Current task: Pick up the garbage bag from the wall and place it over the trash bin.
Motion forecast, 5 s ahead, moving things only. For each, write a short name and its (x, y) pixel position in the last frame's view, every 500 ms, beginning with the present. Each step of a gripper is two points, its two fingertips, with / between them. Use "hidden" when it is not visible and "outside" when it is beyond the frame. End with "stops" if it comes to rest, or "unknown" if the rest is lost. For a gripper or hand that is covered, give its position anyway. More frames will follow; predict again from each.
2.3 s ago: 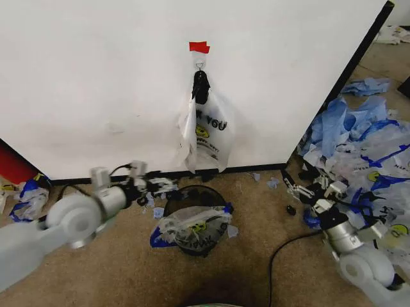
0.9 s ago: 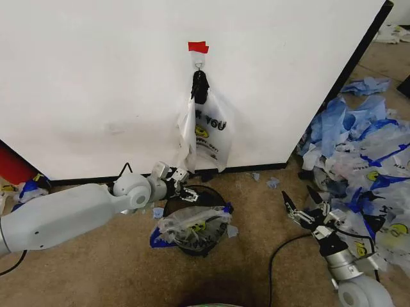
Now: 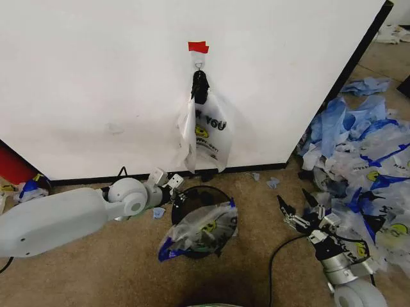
clear plastic bag with blue handles: (201, 231) (197, 225) (194, 219) (190, 216) (184, 218) (183, 220) (185, 224) (186, 228) stops
black mesh trash bin: (202, 222) (195, 219) (188, 215) (180, 213) (172, 215) (171, 217) (174, 219) stops
robot's left gripper: (190, 195)/(191, 195) (180, 197)/(181, 197) (170, 201)/(170, 201) (153, 203)/(153, 203) (141, 213)/(141, 213) (144, 216)/(145, 216) (139, 225)/(149, 218) (114, 177)/(137, 167) (105, 174)/(130, 171) (99, 181)/(125, 177) (100, 186)/(125, 182)
robot's right gripper: (303, 190)/(282, 196) (301, 189)/(280, 196) (292, 188)/(272, 196) (283, 188)/(265, 196) (282, 191)/(264, 199) (281, 190)/(262, 199) (280, 190)/(261, 200) (252, 187)/(240, 182) (233, 207)/(212, 203) (219, 212)/(196, 209) (215, 219)/(192, 216)

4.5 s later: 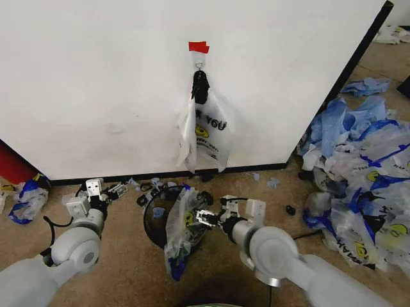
clear plastic bag with blue handles: (186, 228) (186, 228) (188, 228) (194, 228) (204, 215) (214, 184) (215, 185) (213, 184) (211, 185) stops
black mesh trash bin: (176, 219) (176, 219) (177, 220) (182, 224) (192, 216) (207, 191) (208, 191) (205, 191) (203, 193) (201, 193) (199, 193)
robot's left gripper: (99, 181)/(125, 177) (100, 186)/(125, 182) (102, 189)/(127, 185) (103, 190)/(129, 185) (103, 184)/(129, 180) (146, 163)/(168, 155) (179, 165)/(195, 159) (177, 171)/(190, 165) (174, 172)/(187, 165) (181, 171)/(190, 166) (187, 171)/(188, 170)
robot's right gripper: (219, 212)/(196, 209) (215, 219)/(192, 216) (210, 224)/(194, 222) (208, 224)/(204, 223) (221, 210)/(221, 210) (235, 171)/(235, 172) (236, 173)/(236, 173) (233, 172)/(233, 172) (231, 173)/(231, 173) (228, 174)/(228, 174) (227, 174)/(227, 174)

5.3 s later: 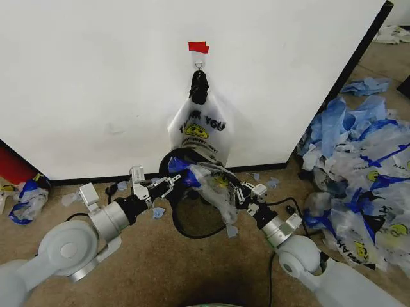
clear plastic bag with blue handles: (208, 185) (210, 181) (212, 179) (211, 180) (209, 182) (211, 182) (218, 182) (221, 181) (209, 179) (198, 179) (197, 179)
black mesh trash bin: (199, 193) (201, 187) (211, 181) (211, 179) (208, 182) (210, 183) (218, 183) (220, 183) (208, 181) (197, 180) (197, 181)
robot's left gripper: (187, 170)/(187, 170) (179, 166)/(179, 166) (172, 165)/(172, 165) (165, 167)/(165, 167) (164, 168)/(166, 166) (162, 170)/(172, 164) (154, 171)/(170, 163) (164, 180)/(185, 173) (177, 194)/(199, 189) (183, 203)/(204, 199) (181, 201)/(201, 196)
robot's right gripper: (227, 173)/(227, 173) (233, 169)/(233, 169) (242, 164)/(242, 164) (244, 160)/(244, 160) (239, 163)/(239, 163) (239, 165)/(239, 165) (246, 170)/(246, 170) (251, 184)/(251, 184) (238, 177)/(238, 177) (226, 174)/(226, 174) (226, 173)/(226, 173)

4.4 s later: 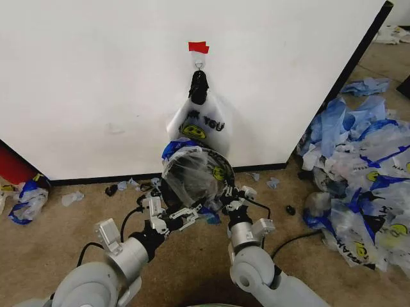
clear plastic bag with blue handles: (198, 178) (197, 179) (196, 180) (194, 183) (194, 183) (194, 183) (203, 182) (214, 179) stops
black mesh trash bin: (197, 180) (197, 181) (196, 182) (195, 186) (195, 186) (195, 186) (204, 184) (215, 179) (221, 175) stops
robot's left gripper: (183, 202)/(204, 198) (182, 202)/(202, 197) (178, 201)/(199, 196) (178, 200)/(198, 195) (186, 201)/(194, 199) (189, 201)/(189, 201) (189, 202)/(189, 202) (183, 197)/(183, 197) (183, 198)/(184, 198) (178, 198)/(178, 198) (177, 198)/(177, 198)
robot's right gripper: (227, 174)/(227, 174) (226, 173)/(226, 173) (227, 173)/(227, 173) (225, 175)/(225, 175) (224, 176)/(224, 176) (224, 176)/(224, 176) (234, 172)/(234, 172) (243, 176)/(243, 176) (249, 173)/(249, 173) (250, 172)/(250, 172) (244, 175)/(244, 175)

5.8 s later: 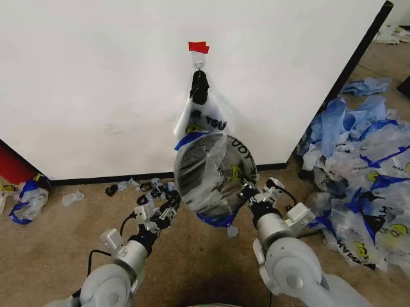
clear plastic bag with blue handles: (215, 178) (220, 170) (223, 164) (219, 166) (216, 168) (213, 169) (213, 169) (215, 169) (216, 170) (217, 174) (217, 176)
black mesh trash bin: (217, 175) (220, 166) (223, 160) (219, 162) (215, 165) (213, 165) (212, 165) (214, 167) (215, 170) (215, 175) (215, 177)
robot's left gripper: (171, 201)/(180, 199) (173, 210)/(190, 207) (176, 206)/(194, 203) (186, 207)/(202, 204) (190, 205)/(204, 201) (195, 204)/(200, 202) (195, 204)/(195, 204) (192, 206)/(192, 206) (185, 204)/(185, 204) (182, 203)/(183, 203) (181, 201)/(181, 201)
robot's right gripper: (244, 175)/(244, 174) (251, 172)/(251, 172) (250, 174)/(250, 174) (244, 177)/(244, 177) (242, 179)/(242, 179) (240, 179)/(240, 179) (238, 178)/(238, 178) (240, 177)/(240, 177) (243, 185)/(243, 185) (244, 187)/(244, 187) (245, 191)/(245, 191)

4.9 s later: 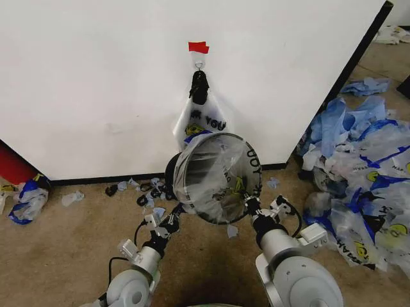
clear plastic bag with blue handles: (217, 177) (218, 173) (219, 170) (222, 171) (229, 185) (222, 184) (218, 182) (219, 181) (219, 181) (216, 184) (214, 188)
black mesh trash bin: (215, 178) (216, 173) (217, 170) (221, 171) (229, 186) (223, 184) (219, 180) (220, 179) (220, 179) (218, 181) (216, 185)
robot's left gripper: (180, 203)/(180, 203) (177, 202)/(183, 200) (177, 207)/(193, 204) (172, 211)/(191, 211) (172, 193)/(194, 192) (200, 199)/(212, 201) (215, 191)/(216, 191) (226, 187)/(226, 187) (228, 175)/(228, 175) (231, 170)/(231, 170) (234, 165)/(234, 165)
robot's right gripper: (245, 190)/(245, 190) (244, 188)/(244, 188) (244, 182)/(244, 182) (247, 183)/(247, 183) (259, 185)/(259, 185) (252, 180)/(251, 180) (250, 173)/(250, 173) (251, 174)/(251, 174) (253, 174)/(253, 174) (251, 175)/(251, 175) (249, 182)/(249, 182)

